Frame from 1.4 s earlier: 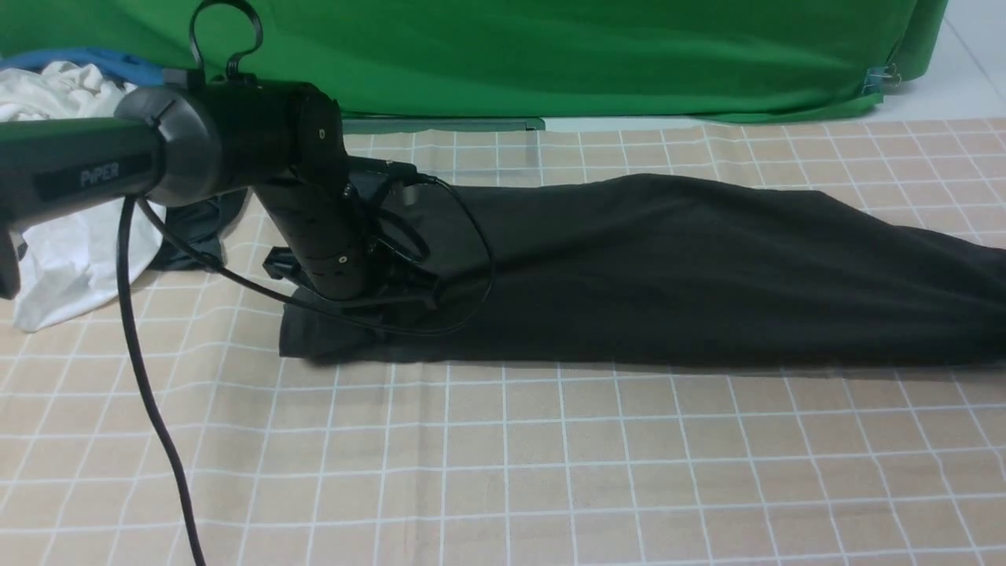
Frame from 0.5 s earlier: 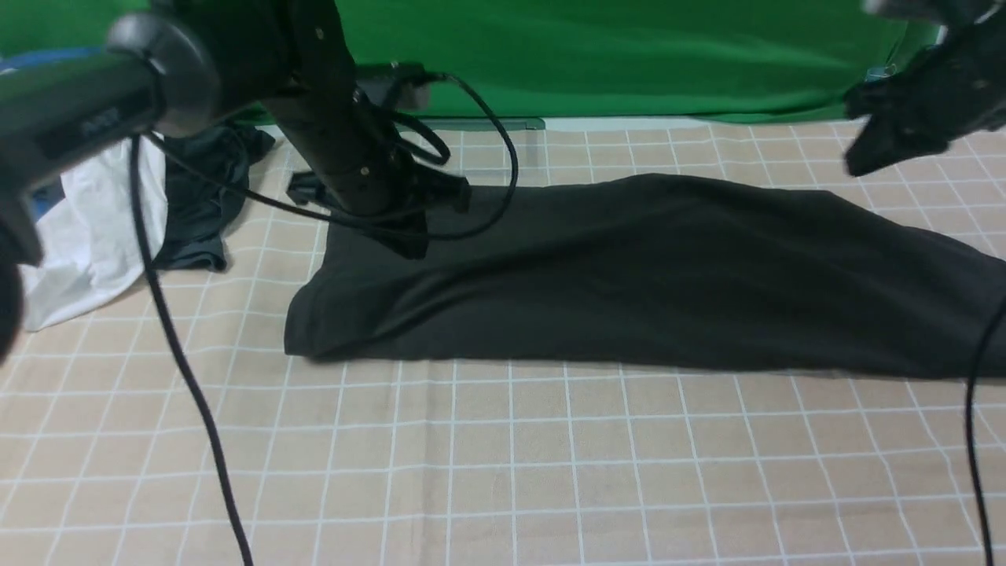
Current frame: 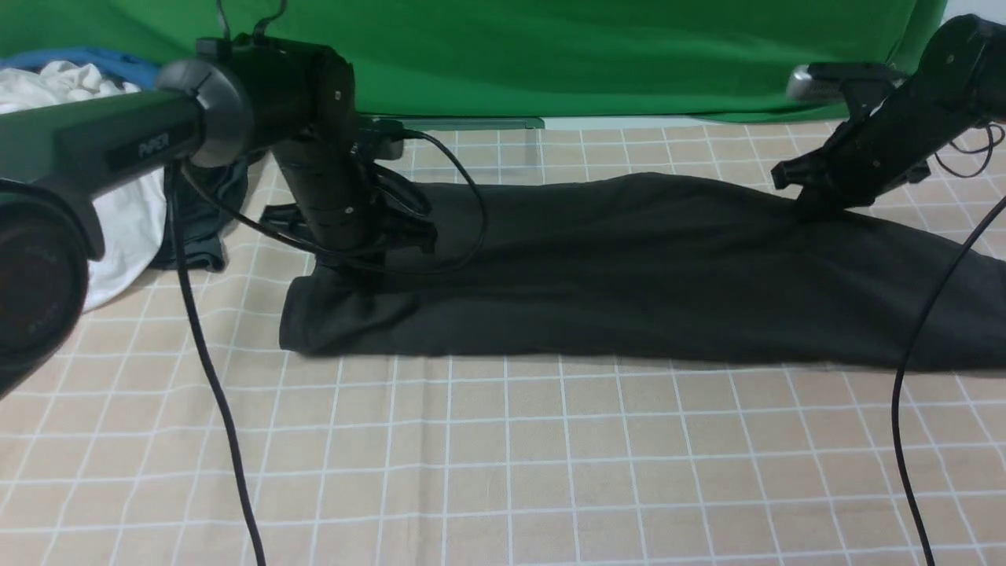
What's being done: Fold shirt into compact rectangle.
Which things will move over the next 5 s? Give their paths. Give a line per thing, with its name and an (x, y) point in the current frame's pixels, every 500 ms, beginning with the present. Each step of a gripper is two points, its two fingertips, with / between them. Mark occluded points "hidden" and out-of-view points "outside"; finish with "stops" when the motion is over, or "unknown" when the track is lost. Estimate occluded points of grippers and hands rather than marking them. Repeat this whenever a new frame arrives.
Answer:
dark gray shirt: (656, 277) (656, 277) (656, 277) (656, 277) (656, 277) (684, 272) (626, 273) (569, 274) (528, 275) stops
robot's left gripper: (375, 293)/(377, 293) (284, 173)/(286, 174) (323, 202)/(325, 202) (331, 231)/(333, 231) (298, 331)/(301, 331) (295, 339)/(298, 340) (296, 338)/(298, 339) (312, 333)/(314, 333) (313, 330)/(315, 330) (313, 331)/(315, 332) (400, 228)/(402, 228)
robot's right gripper: (803, 212)/(806, 211) (861, 144)/(866, 144) (944, 174)/(950, 173) outside (1004, 321)/outside outside (899, 106)/(914, 106) (520, 133)/(533, 133) (400, 222)/(416, 221) (366, 216)/(425, 205) (676, 123)/(680, 122)

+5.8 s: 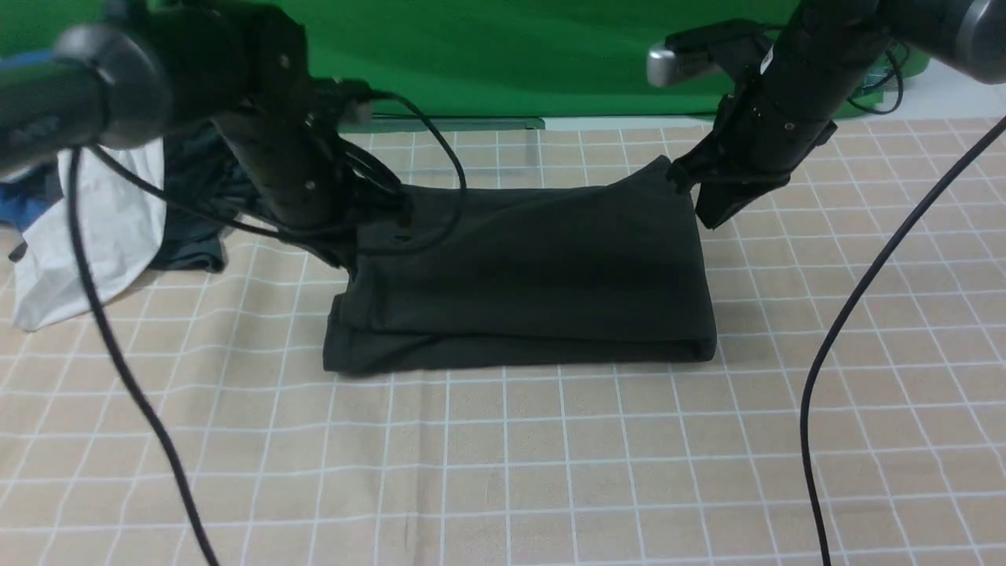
robot's left gripper: (352, 269)/(354, 269) (234, 276)/(236, 276) (101, 474)/(104, 474) outside/(2, 437) outside outside (4, 459)/(8, 459) (25, 486)/(29, 486) stops
robot's right gripper: (705, 216)/(708, 214) (776, 207)/(780, 205) outside outside outside outside outside outside outside outside outside

